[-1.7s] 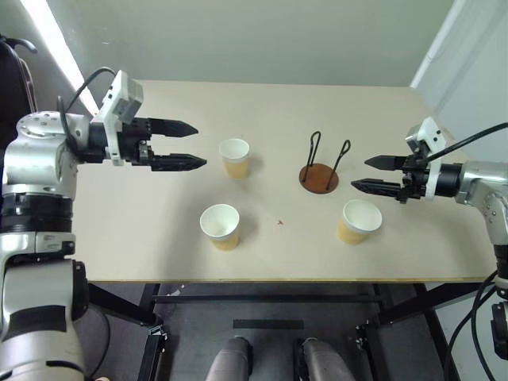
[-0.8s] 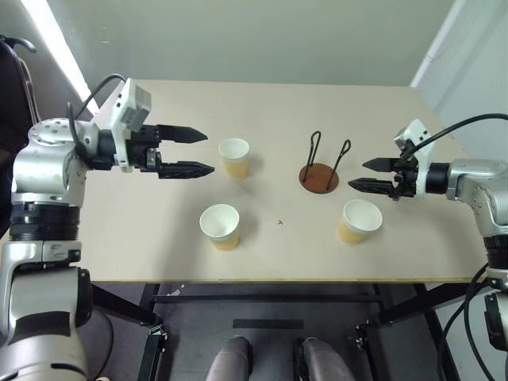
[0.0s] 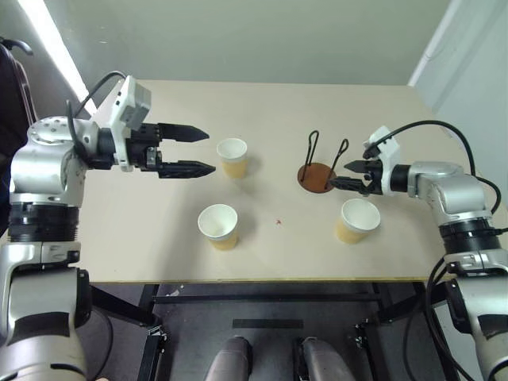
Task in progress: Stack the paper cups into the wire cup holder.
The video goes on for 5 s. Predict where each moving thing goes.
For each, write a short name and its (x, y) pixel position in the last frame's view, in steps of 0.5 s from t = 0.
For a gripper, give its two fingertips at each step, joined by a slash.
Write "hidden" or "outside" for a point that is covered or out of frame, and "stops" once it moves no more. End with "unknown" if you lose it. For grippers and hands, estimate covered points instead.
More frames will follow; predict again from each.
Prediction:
wire cup holder with wooden base: (321, 168) (315, 170) (308, 171) (300, 177) (288, 190) (281, 197) (286, 196) stops
left gripper: (210, 137)/(216, 168) (208, 141)/(213, 173) (206, 146)/(210, 178) (204, 156)/(206, 189) (200, 173)/(201, 207) (195, 179)/(195, 213) (197, 179)/(196, 214) (199, 179)/(198, 213) (204, 179)/(204, 212) (210, 165)/(211, 199) (215, 151)/(216, 186)
right gripper: (344, 166)/(329, 182) (331, 167)/(321, 178) (319, 168)/(313, 175) (307, 175)/(304, 179) (296, 189)/(294, 192) (290, 196)/(288, 199) (294, 195)/(293, 198) (298, 188)/(297, 200) (306, 173)/(301, 197) (327, 179)/(325, 211) (345, 198)/(350, 234)

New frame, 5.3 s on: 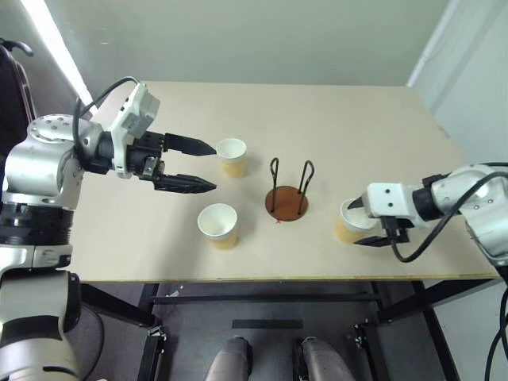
yellow and white paper cup: (357, 221) (357, 219) (354, 155) (308, 134) (302, 152) (291, 184) stops
left gripper: (217, 152)/(217, 187) (215, 154)/(215, 188) (209, 149)/(210, 183) (209, 148)/(210, 181) (207, 152)/(208, 186) (208, 152)/(210, 186) (211, 140)/(215, 176) (219, 133)/(222, 170) (222, 145)/(222, 181) (231, 149)/(231, 183) (233, 164)/(233, 170)
right gripper: (347, 208)/(354, 243) (351, 220)/(349, 233) (353, 164)/(349, 173) (310, 144)/(304, 155) (305, 160)/(299, 171) (283, 154)/(287, 183) (285, 111)/(281, 147) (297, 89)/(290, 127) (310, 96)/(302, 133) (314, 102)/(306, 138) (322, 119)/(317, 156)

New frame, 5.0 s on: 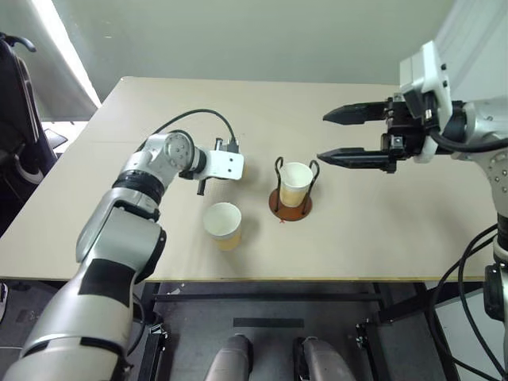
yellow and white paper cup: (233, 159) (257, 85) (273, 109) (286, 139) (291, 148) (293, 149) (294, 155) (293, 164) (294, 172) (294, 179) (291, 181)
left gripper: (233, 164)/(233, 170) (259, 101)/(260, 106) (271, 121)/(274, 128) (279, 147)/(284, 156) (283, 155)/(287, 165) (285, 157)/(289, 166) (288, 162)/(290, 172) (288, 170)/(288, 179) (290, 160)/(282, 179) (291, 150)/(277, 180) (263, 132)/(257, 165)
right gripper: (322, 119)/(317, 156) (337, 132)/(333, 167) (338, 140)/(331, 175) (334, 149)/(326, 184) (334, 152)/(324, 187) (333, 157)/(323, 191) (339, 150)/(327, 184) (348, 137)/(335, 173) (351, 135)/(338, 171) (353, 132)/(341, 168) (329, 143)/(320, 180)

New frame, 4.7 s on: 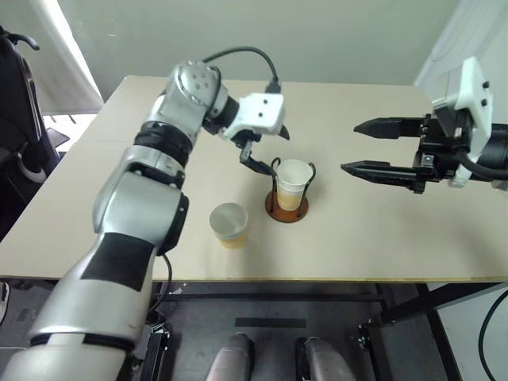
wire cup holder with wooden base: (289, 195) (285, 195) (284, 195) (281, 195) stops
yellow and white paper cup: (292, 188) (288, 188) (286, 188) (284, 188) stops
yellow and white paper cup: (294, 181) (289, 180) (288, 180) (286, 180) (283, 180) stops
yellow and white paper cup: (229, 225) (226, 225) (225, 225) (222, 225) (219, 226) (220, 226) (231, 220) (249, 170) (273, 134) (288, 147) (290, 155)
left gripper: (290, 140)/(277, 175) (245, 127)/(244, 159) (209, 128)/(213, 160) (185, 149)/(185, 184) (170, 159)/(169, 194) (165, 165)/(163, 200) (186, 164)/(183, 199) (195, 155)/(193, 190) (204, 145)/(203, 180) (214, 138)/(214, 173) (214, 138)/(214, 173)
right gripper: (353, 129)/(341, 166) (314, 152)/(307, 190) (283, 176)/(283, 213) (249, 200)/(254, 234) (233, 213)/(242, 246) (226, 224)/(236, 251) (236, 228)/(237, 238) (256, 179)/(252, 190) (282, 143)/(276, 154) (298, 155)/(294, 166) (302, 163)/(299, 174)

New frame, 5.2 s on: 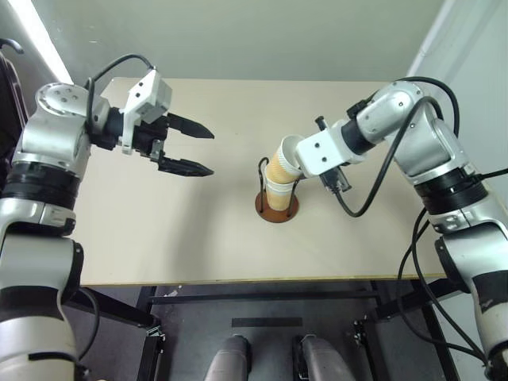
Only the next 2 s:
yellow and white paper cup: (287, 160) (283, 175) stops
left gripper: (214, 138)/(214, 173) (214, 138)/(214, 173) (216, 116)/(224, 149) (210, 116)/(224, 142) (204, 119)/(224, 141)
right gripper: (299, 167)/(297, 179) (275, 164)/(287, 187) (307, 129)/(299, 155) (348, 123)/(330, 137) (374, 130)/(352, 137)

